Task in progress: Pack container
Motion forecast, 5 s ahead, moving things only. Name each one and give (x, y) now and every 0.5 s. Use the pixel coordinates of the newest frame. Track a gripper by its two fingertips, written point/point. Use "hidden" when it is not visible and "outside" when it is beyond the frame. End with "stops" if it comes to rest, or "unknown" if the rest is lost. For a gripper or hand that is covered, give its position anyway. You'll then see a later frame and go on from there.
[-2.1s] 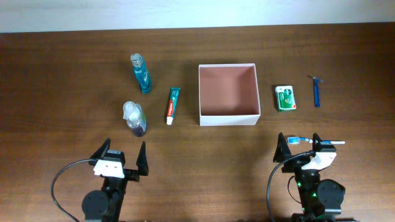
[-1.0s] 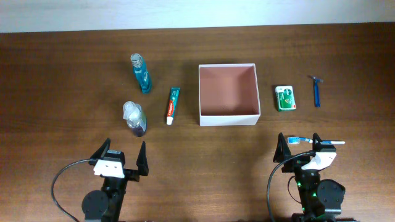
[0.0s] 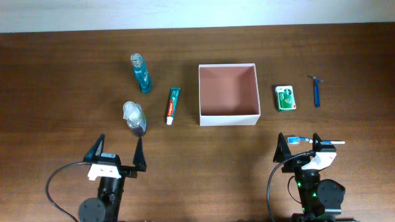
blue mouthwash bottle: (141, 74) (141, 74) (141, 74) (141, 74) (141, 74) (141, 74) (141, 74) (141, 74) (141, 74) (141, 74) (139, 62)
robot's left gripper: (104, 134)/(139, 137) (94, 126)/(135, 132) (104, 76)/(142, 90) (116, 35)/(150, 46) (111, 45)/(144, 47) (122, 58)/(152, 58) (121, 63)/(151, 63) (124, 70)/(153, 70) (125, 68)/(154, 68) (134, 68)/(145, 68) (134, 67)/(144, 67)

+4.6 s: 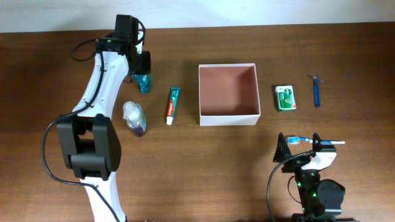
blue mouthwash bottle: (141, 74) (139, 59) (162, 48) (197, 50) (210, 64) (212, 71) (209, 73) (208, 74) stops
robot's left gripper: (135, 68)/(144, 67) (133, 64)/(144, 64) (149, 34)/(161, 35) (196, 41)/(209, 43) (207, 52)/(219, 53) (206, 63)/(217, 64) (202, 64)/(213, 65) stops

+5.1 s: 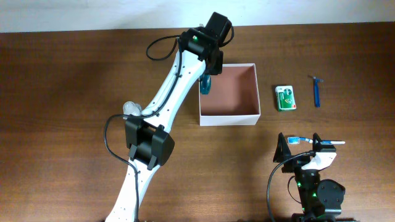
robot's left gripper: (201, 66)/(212, 67) (201, 67)/(212, 67) (201, 69)/(212, 69) (200, 69)/(213, 70) (200, 66)/(216, 67) (176, 36)/(194, 36) (136, 23)/(160, 22) (113, 40)/(143, 38) (110, 79)/(140, 78) (117, 104)/(147, 104) (119, 117)/(148, 116)

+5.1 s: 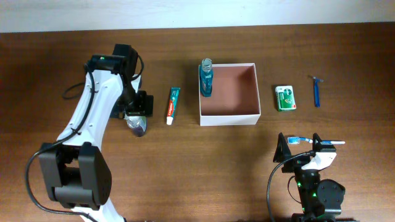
clear pump bottle with purple liquid: (135, 118) (135, 118) (136, 119) (136, 119) (135, 115) (134, 78) (149, 60) (179, 51) (213, 42) (222, 48) (226, 57)
robot's left gripper: (120, 117)/(149, 117) (123, 114)/(148, 113) (128, 114)/(143, 114) (129, 115)/(142, 114) (128, 113)/(141, 112) (124, 70)/(139, 69) (136, 45)/(152, 45) (157, 32)/(172, 33) (200, 21)/(216, 25) (232, 33)/(247, 38) (231, 39)/(245, 43)

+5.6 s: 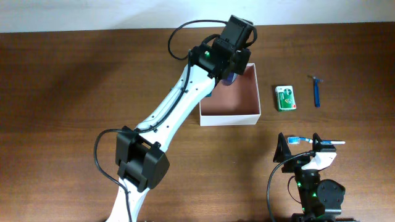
clear pump bottle with purple liquid: (231, 67) (226, 73) (224, 77) (222, 79) (222, 80) (223, 80) (221, 83) stops
robot's left gripper: (228, 52)/(241, 56) (225, 58)/(237, 62) (221, 61)/(234, 65) (218, 63)/(230, 67) (220, 65)/(232, 69) (220, 64)/(232, 68) (219, 63)/(235, 67) (223, 52)/(240, 57) (208, 14)/(237, 21) (121, 25)/(155, 25) (103, 39)/(137, 36)

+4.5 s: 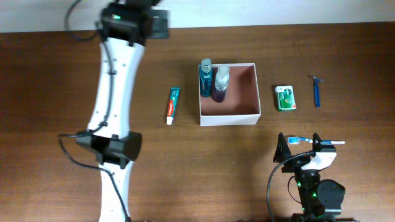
robot's left gripper: (121, 25)/(155, 25) (103, 39)/(137, 36) stops
robot's right gripper: (281, 134)/(311, 135) (281, 134)/(311, 135) (277, 133)/(305, 131) (284, 125)/(317, 119) (290, 96)/(323, 98) (277, 102)/(305, 103) (276, 97)/(303, 96) (275, 97)/(301, 96) (272, 102)/(298, 101) (274, 103)/(296, 103) (279, 100)/(291, 100)

